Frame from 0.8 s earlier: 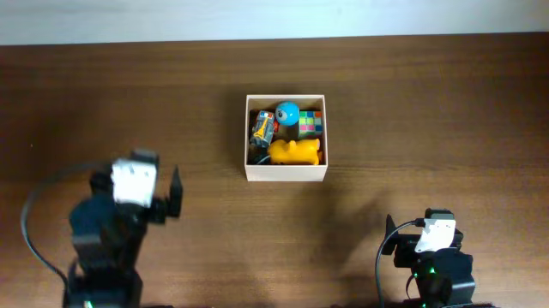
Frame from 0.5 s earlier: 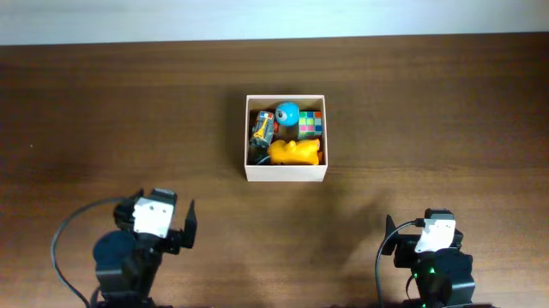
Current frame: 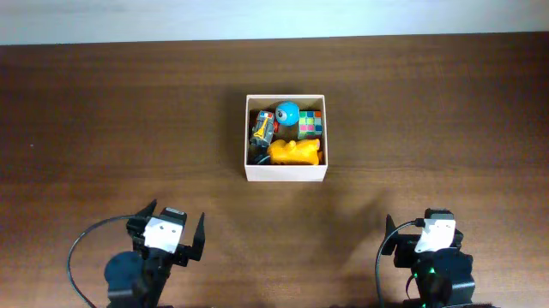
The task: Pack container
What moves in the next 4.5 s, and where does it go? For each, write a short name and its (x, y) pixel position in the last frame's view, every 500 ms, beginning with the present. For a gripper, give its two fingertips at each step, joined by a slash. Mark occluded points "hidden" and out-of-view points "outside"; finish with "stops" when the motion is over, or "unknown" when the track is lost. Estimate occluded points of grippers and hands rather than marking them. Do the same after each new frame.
robot's left gripper: (157, 203)/(201, 215) (159, 205)/(202, 218) (163, 215)/(205, 228) stops

